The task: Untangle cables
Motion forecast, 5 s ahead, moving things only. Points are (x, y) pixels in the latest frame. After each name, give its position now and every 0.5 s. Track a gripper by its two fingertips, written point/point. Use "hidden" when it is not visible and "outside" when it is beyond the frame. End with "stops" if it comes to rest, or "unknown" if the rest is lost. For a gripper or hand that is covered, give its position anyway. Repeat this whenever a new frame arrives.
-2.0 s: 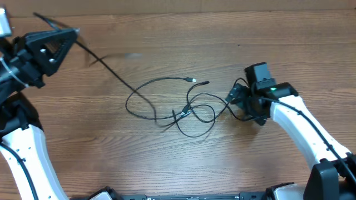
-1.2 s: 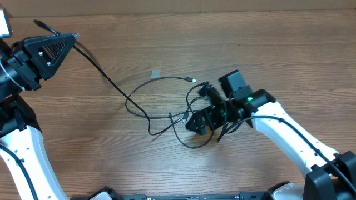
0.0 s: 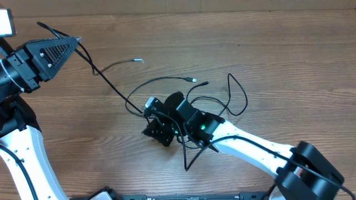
black cable with silver plug: (106, 77) (95, 90) (150, 91) (170, 101) (172, 111) (166, 112) (160, 113) (159, 114) (156, 115) (142, 120) (131, 123)
robot's left gripper: (77, 42)/(77, 42) (80, 43)/(80, 43) (125, 67)/(125, 67) (151, 97)/(151, 97) (166, 118)/(166, 118) (175, 130)/(175, 130) (169, 139)/(177, 137) (156, 129)/(162, 122) (136, 100)/(140, 100) (109, 96)/(113, 88) (82, 101)/(80, 90)
robot's right gripper: (146, 131)/(147, 129) (154, 143)/(154, 143) (184, 124)/(184, 124) (198, 127)/(198, 127) (195, 119)/(195, 119) (193, 119)/(193, 119) (192, 119)/(192, 119) (192, 121)/(192, 121) (190, 120)/(190, 120) (163, 127)/(167, 125) (149, 141)/(163, 130)

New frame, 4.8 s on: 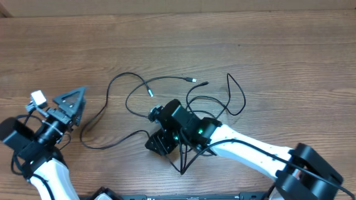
black cable with silver plug: (131, 122) (132, 125) (135, 132) (136, 131) (145, 124) (155, 121) (155, 121) (155, 121) (155, 121) (155, 121) (166, 101)
robot's right gripper: (148, 145)/(158, 136) (145, 135)/(159, 119) (139, 148)/(150, 131) (135, 146)/(145, 133) (141, 136)/(141, 136) (206, 50)/(206, 50) (253, 62)/(268, 59) (177, 101)/(184, 94) (156, 114)/(163, 105) (161, 111)/(162, 109) (162, 104)/(162, 104)

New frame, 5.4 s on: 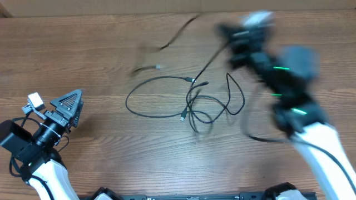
black cable with silver plug: (189, 62) (314, 86) (322, 87) (336, 48) (310, 69) (317, 88) (335, 101) (345, 109) hidden hidden (338, 138)
thin black USB cable: (169, 105) (186, 101) (199, 107) (202, 107) stops
robot's right gripper: (236, 19)/(236, 19) outside outside outside outside outside outside outside outside outside outside

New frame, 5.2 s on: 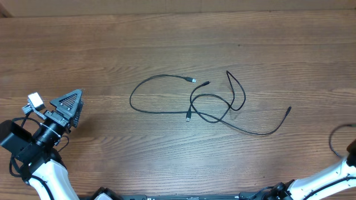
black cable with silver plug: (338, 138) (332, 136) (335, 138) (335, 138) (334, 137) hidden (350, 113) (350, 113) (350, 113) (350, 113) hidden
robot's right gripper: outside outside outside (325, 111)/(340, 130) (326, 124)/(327, 125) outside outside outside (347, 27)/outside (285, 50)/(305, 73) (258, 66)/(284, 84)

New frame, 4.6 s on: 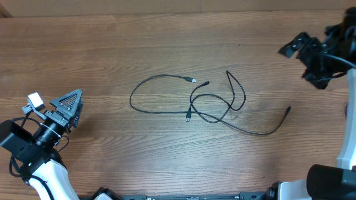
thin black USB cable: (202, 107) (202, 107) (202, 107) (202, 107) (202, 107) (202, 107) (205, 105) (217, 97) (229, 88) (228, 93) (226, 98)
kinked black USB cable: (216, 99) (216, 99) (216, 99) (216, 99) (216, 99) (216, 99) (223, 96) (256, 81) (289, 67) (272, 68) (255, 69)
robot's right gripper: (278, 54)/(300, 75) (255, 68)/(282, 86) (244, 83)/(274, 99) (250, 90)/(283, 106) (255, 118)/(285, 134) (225, 98)/(252, 107) (242, 95)/(248, 97) (274, 52)/(274, 52) (311, 27)/(311, 27) (260, 45)/(260, 45) (245, 12)/(245, 12)

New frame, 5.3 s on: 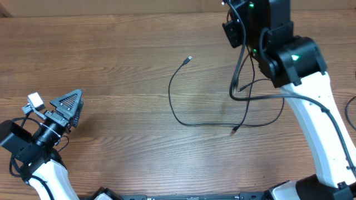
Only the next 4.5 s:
kinked black USB cable: (245, 69) (242, 31) (278, 58) (253, 78) (231, 75) hidden (339, 33) (338, 31) (337, 28) (335, 29)
robot's right gripper: (236, 9)/(236, 9) outside outside (270, 39)/(270, 39) (278, 17)/(278, 17) outside (320, 33)/(320, 33) (293, 29)/(317, 30) (271, 40)/(295, 41) (241, 71)/(261, 77)

